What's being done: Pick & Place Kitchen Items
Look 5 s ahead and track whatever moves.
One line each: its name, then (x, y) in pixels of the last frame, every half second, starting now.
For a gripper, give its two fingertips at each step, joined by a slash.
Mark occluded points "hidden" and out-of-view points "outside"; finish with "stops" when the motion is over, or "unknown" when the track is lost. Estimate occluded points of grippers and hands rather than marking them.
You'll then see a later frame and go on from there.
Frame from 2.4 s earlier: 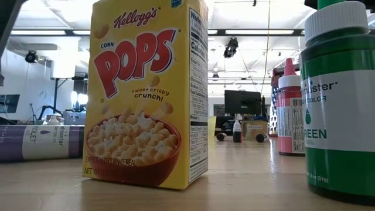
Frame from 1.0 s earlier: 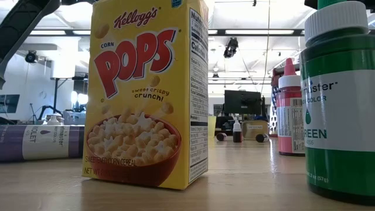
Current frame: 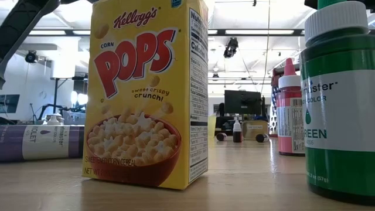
robot's left gripper: (149, 102)/(143, 106) (145, 87)/(140, 89) (143, 70)/(141, 68) (147, 33)/(141, 22) (131, 35)/(123, 24) (115, 77)/(105, 69) (117, 95)/(106, 91) (112, 106)/(102, 106) (116, 112)/(106, 112) (117, 120)/(109, 121) (121, 127)/(114, 128)

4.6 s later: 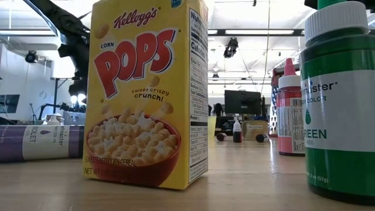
robot's left gripper: (117, 121)/(109, 122) (121, 130)/(114, 130) (122, 130)/(116, 130) (128, 132)/(121, 133) (128, 128)/(122, 128) (117, 97)/(111, 97) (105, 66)/(100, 69) (97, 70)/(90, 75) (93, 87)/(85, 91) (88, 94)/(78, 96) (87, 87)/(77, 89)

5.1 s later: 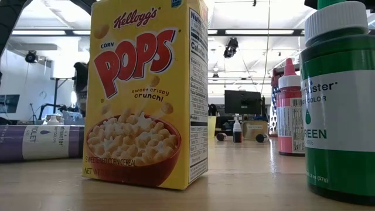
dark labelled container: (86, 103) (74, 112) (74, 120) (76, 120) (78, 121) (82, 121) stops
robot's left gripper: (86, 88)/(76, 89) (78, 95)/(66, 95) (78, 104)/(64, 105) (80, 104)/(65, 106) (81, 104)/(64, 106) (94, 92)/(81, 95) (102, 67)/(96, 69) (112, 60)/(106, 50) (126, 16)/outside outside (142, 16)/(132, 4)

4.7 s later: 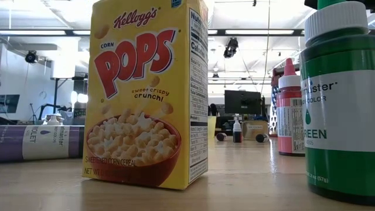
robot's left gripper: outside (129, 22)/(117, 10) (120, 38)/(108, 26) (116, 53)/(105, 43) (115, 69)/(104, 63) (120, 80)/(110, 75) (98, 86)/(86, 81) (96, 82)/(85, 75) (103, 49)/(94, 40) (92, 43)/(86, 33) (91, 43)/(85, 34)
robot's right gripper: (303, 3)/(303, 3) (303, 3)/(303, 3) (303, 3)/(303, 3) (303, 3)/(303, 3) (303, 3)/(303, 3) (303, 3)/(303, 3) (303, 3)/(303, 3) (303, 3)/(303, 3) (303, 3)/(303, 3) (303, 3)/(303, 3) outside

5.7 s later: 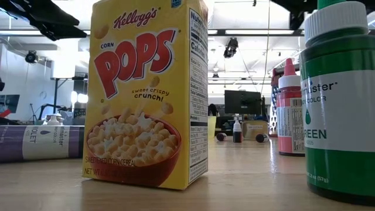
robot's right gripper: outside (242, 23)/(242, 25) (226, 45)/(227, 51) (223, 71)/(226, 75) (229, 89)/(231, 92) (230, 98)/(232, 102) (230, 109)/(232, 111) (235, 116)/(237, 119) (234, 123)/(237, 125) (232, 125)/(234, 127) (237, 132)/(239, 134)

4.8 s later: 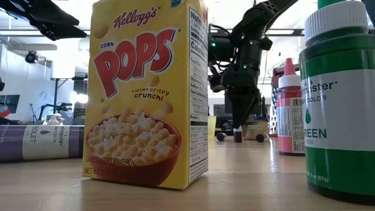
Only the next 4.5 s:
small dark dropper bottle with white cap: (238, 132) (238, 132) (238, 132) (238, 132) (238, 132) (238, 132) (232, 126) (219, 115) hidden hidden
robot's right gripper: (236, 128)/(238, 130) (239, 134)/(241, 135) (234, 130)/(236, 132) (235, 131)/(237, 131) (235, 131)/(237, 131) (235, 130)/(237, 131) (235, 131)/(237, 131) (217, 110)/(219, 112) (195, 76)/(196, 78) (182, 66)/(184, 68)

